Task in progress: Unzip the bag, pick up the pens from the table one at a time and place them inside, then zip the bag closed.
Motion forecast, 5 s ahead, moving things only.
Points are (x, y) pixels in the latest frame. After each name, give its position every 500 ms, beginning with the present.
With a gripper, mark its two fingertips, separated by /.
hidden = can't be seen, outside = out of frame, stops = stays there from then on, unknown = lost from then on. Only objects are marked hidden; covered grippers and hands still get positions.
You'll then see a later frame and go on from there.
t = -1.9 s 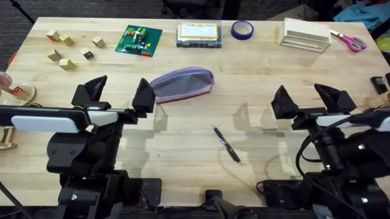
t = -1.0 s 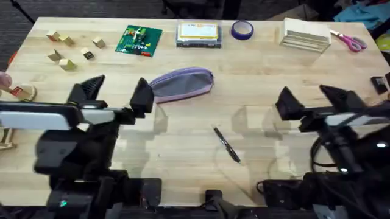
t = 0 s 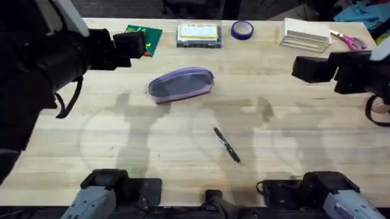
robot's left gripper: (93, 36)/(133, 36) (112, 47)/(147, 62) (128, 54)/(148, 80) (136, 58)/(152, 82) (141, 63)/(155, 85) (154, 69)/(163, 87) (160, 79)/(160, 80) stops
robot's right gripper: (299, 59)/(336, 58) (299, 58)/(337, 56) (299, 58)/(337, 56) (299, 58)/(337, 56) (299, 57)/(337, 56) (300, 57)/(338, 55) (300, 55)/(337, 55) (277, 42)/(307, 40) (249, 65)/(267, 50) (245, 64)/(259, 38) (236, 72)/(243, 43)

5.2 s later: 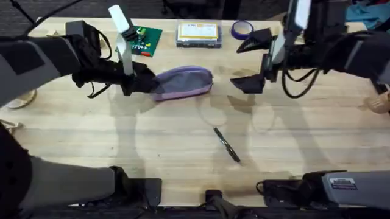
robot's right gripper: (230, 78)/(236, 51) (218, 81)/(222, 55) (211, 82)/(213, 60) (209, 76)/(210, 72) (212, 74)/(212, 71) (213, 73)/(213, 73) (214, 65)/(214, 65) (221, 56)/(221, 56) (218, 55)/(218, 55) (197, 77)/(198, 60) (203, 85)/(207, 55)

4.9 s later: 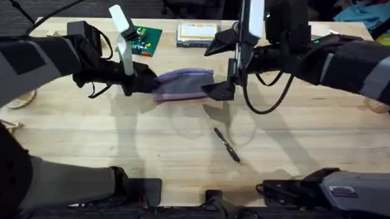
robot's right gripper: (201, 85)/(205, 55) (222, 71)/(231, 44) (230, 61)/(241, 43) (231, 43)/(242, 59) (234, 40)/(243, 63) (212, 56)/(227, 72) (206, 58)/(222, 72) (206, 63)/(216, 72) (211, 67)/(213, 68) (211, 65)/(211, 65) (211, 61)/(211, 61)

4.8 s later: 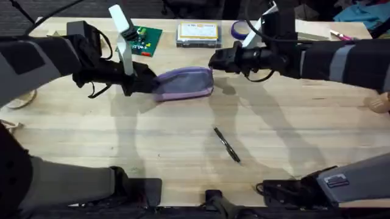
robot's left gripper: (161, 80)/(161, 80) (160, 81)/(160, 81) (160, 81)/(160, 81) (159, 81)/(159, 81) (158, 81)/(158, 81) (158, 81)/(158, 81) (158, 81)/(158, 81) (158, 81)/(158, 81) (155, 73)/(162, 88) (153, 72)/(164, 91) (132, 64)/(148, 85)
robot's right gripper: (211, 62)/(211, 62) (203, 63)/(203, 63) (187, 63)/(187, 63) (176, 66)/(176, 66) (169, 68)/(170, 68) (163, 65)/(163, 65) (147, 71)/(147, 71) (143, 71)/(161, 64) (166, 71)/(193, 57) (173, 73)/(200, 55) (179, 45)/(180, 43)

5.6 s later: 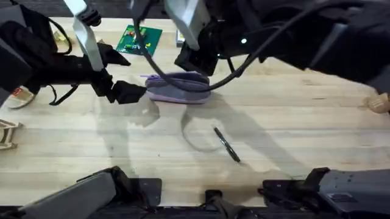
robot's right gripper: (178, 54)/(178, 54) (178, 71)/(178, 71) (179, 74)/(179, 74) (181, 79)/(181, 79) (180, 93)/(185, 68) (183, 95)/(189, 69) (198, 96)/(214, 69) (211, 98)/(230, 70) (232, 105)/(255, 82) (211, 134)/(233, 115) (206, 132)/(229, 116)

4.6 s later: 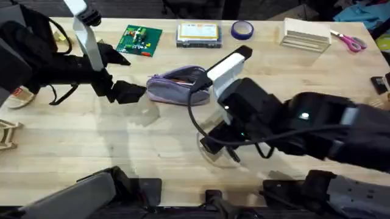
black pen: (227, 144) (227, 144) (227, 144) (225, 145) (219, 147) (224, 146) hidden hidden hidden hidden hidden
robot's right gripper: (210, 134)/(232, 116) (205, 131)/(229, 117) (204, 134)/(230, 128) (211, 133)/(226, 130) (217, 132)/(217, 132) (224, 121)/(224, 121) (214, 71)/(214, 71) (201, 57)/(201, 57) (183, 75)/(183, 75) (176, 75)/(176, 75) (172, 86)/(176, 65)

